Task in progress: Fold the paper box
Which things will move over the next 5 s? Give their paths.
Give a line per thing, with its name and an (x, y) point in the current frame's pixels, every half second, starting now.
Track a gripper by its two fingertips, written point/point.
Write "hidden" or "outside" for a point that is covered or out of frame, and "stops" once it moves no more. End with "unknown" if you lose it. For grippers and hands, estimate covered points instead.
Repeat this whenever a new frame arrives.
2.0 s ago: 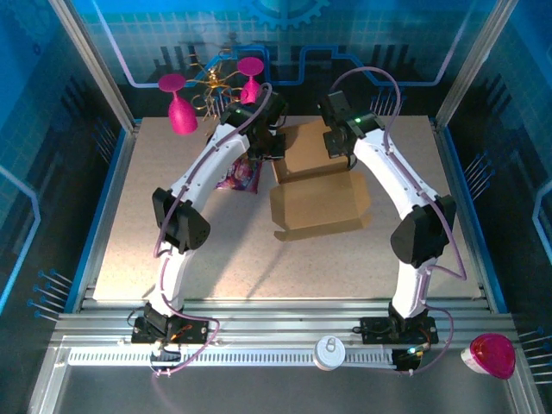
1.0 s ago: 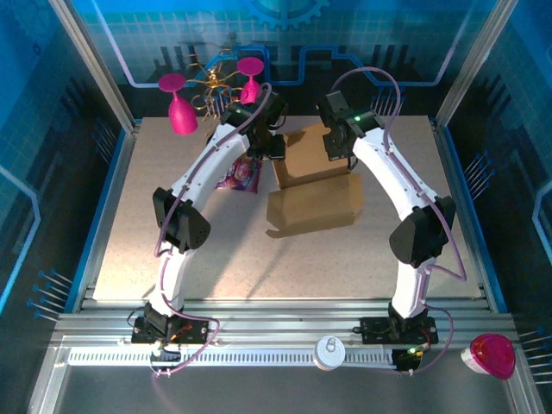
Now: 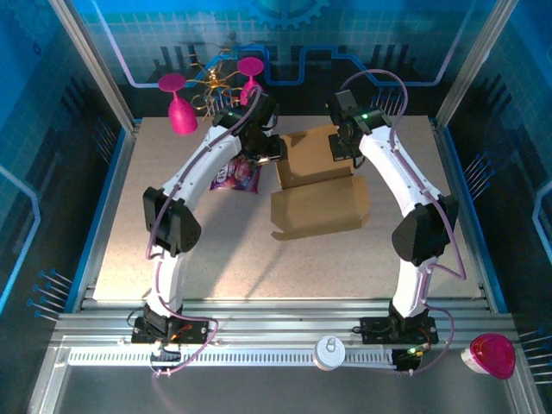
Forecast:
brown cardboard box: (317, 179) (315, 180) (314, 181) (316, 181) (316, 174) (317, 167) (320, 166) (328, 175) (336, 183) (326, 197) (313, 206)
robot's left gripper: (268, 161)/(281, 159) (274, 163)/(276, 163) (272, 163)/(272, 163) (269, 163)/(269, 163) (266, 161)/(267, 160) (267, 163)/(267, 163) (267, 163)/(267, 162) (268, 172)/(279, 165) (272, 177)/(288, 164) (263, 164)/(276, 161) (278, 162)/(290, 170)
robot's right gripper: (348, 152)/(349, 152) (346, 153)/(347, 153) (343, 155)/(344, 155) (330, 138)/(352, 134) (367, 155)/(389, 164) (348, 190)/(358, 202) (348, 191)/(353, 196) (361, 187)/(362, 187) (377, 180)/(378, 180) (359, 173)/(359, 173) (334, 169)/(334, 169)

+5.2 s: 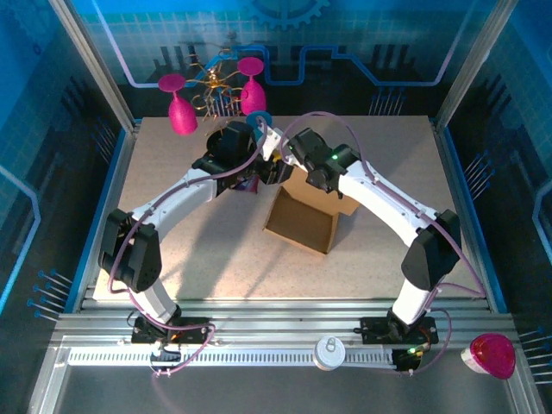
robot's left gripper: (281, 157)/(292, 168) (281, 162)/(290, 172) (286, 165)/(288, 166) (288, 166)/(288, 167) (281, 177)/(282, 177) (278, 175)/(279, 175) (277, 175)/(277, 176) (276, 175)/(277, 176) (276, 175)/(277, 175) (275, 174)/(282, 176) (275, 186)/(282, 186)
robot's right gripper: (330, 167)/(330, 167) (327, 165)/(327, 164) (325, 165)/(325, 165) (323, 167)/(323, 167) (322, 165)/(334, 159) (379, 165)/(386, 176) (354, 179)/(356, 194) (342, 186)/(343, 201) (337, 181)/(337, 195) (335, 184)/(335, 193) (336, 189)/(337, 195)

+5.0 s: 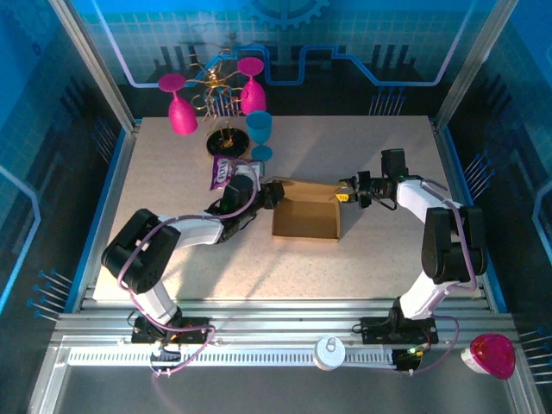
robot's left gripper: (275, 186)/(282, 186) (276, 190)/(281, 189) (274, 198)/(276, 197) (274, 207)/(282, 205) (275, 230)/(282, 227) (271, 244)/(278, 242) (252, 205)/(259, 199) (273, 224)/(282, 218) (276, 226)/(281, 223) (275, 226)/(281, 222) (273, 209)/(282, 205)
robot's right gripper: (336, 189)/(337, 195) (335, 194)/(336, 199) (334, 195)/(335, 198) (338, 197)/(339, 199) (338, 199)/(339, 201) (338, 200)/(339, 202) (338, 202)/(339, 204) (337, 202)/(338, 204) (337, 200)/(342, 207) (340, 201)/(348, 208) (345, 202)/(353, 209)

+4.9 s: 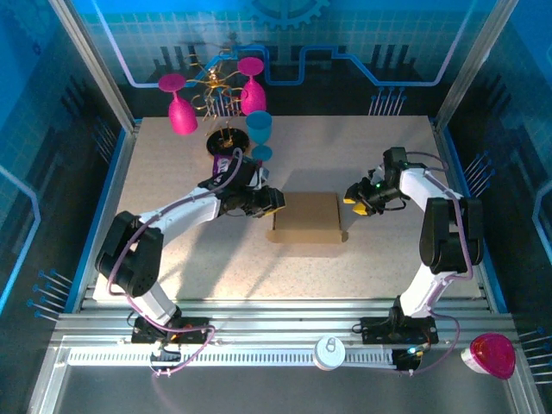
brown cardboard box: (306, 217) (306, 217) (306, 217) (305, 217) (303, 214) (304, 203) (304, 199) (304, 200) (303, 202) (302, 203) (298, 206)
robot's left gripper: (277, 209)/(284, 206) (270, 220)/(280, 216) (273, 221)/(278, 219) (272, 221)/(275, 220) (269, 220)/(273, 218) (255, 199)/(264, 190) (257, 204)/(266, 188) (263, 212)/(270, 193) (265, 212)/(271, 190) (276, 218)/(279, 197) (274, 210)/(274, 198)
robot's right gripper: (345, 202)/(353, 209) (339, 201)/(349, 211) (335, 210)/(344, 220) (333, 212)/(342, 222) (325, 213)/(331, 223) (328, 204)/(331, 212) (329, 194)/(332, 203) (330, 199)/(332, 208) (329, 199)/(332, 208) (329, 200)/(331, 209) (327, 194)/(332, 211)

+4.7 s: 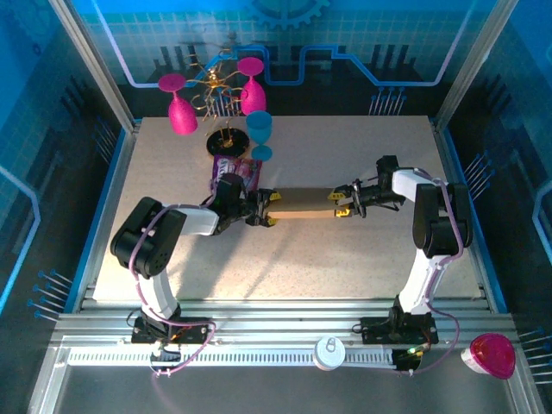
brown cardboard box: (302, 204) (295, 207) (283, 208) (272, 208) (272, 206) (272, 204) (272, 203) (270, 202) (267, 200) stops
robot's left gripper: (278, 216)/(280, 199) (269, 216)/(269, 204) (252, 223)/(252, 210) (248, 221)/(247, 209) (247, 219)/(246, 207) (248, 217)/(247, 206) (248, 216)/(247, 205) (246, 215)/(244, 204) stops
robot's right gripper: (328, 200)/(331, 209) (331, 186)/(336, 203) (331, 177)/(337, 177) (315, 189)/(320, 183) (310, 191)/(312, 188) (306, 188)/(306, 188) (305, 187)/(305, 187) (308, 179)/(316, 174) (306, 178)/(315, 174) (297, 181)/(304, 177) (300, 178)/(302, 176)

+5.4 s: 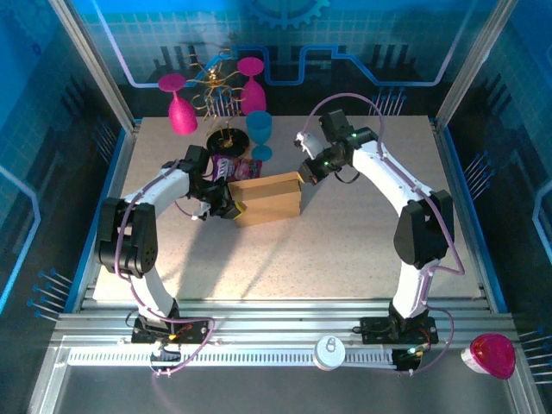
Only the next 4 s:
robot's left gripper: (242, 213)/(241, 203) (239, 214)/(238, 194) (225, 214)/(225, 191) (219, 175)/(219, 174) (258, 221)/(258, 220) (267, 203)/(268, 203) (271, 201)/(271, 201) stops

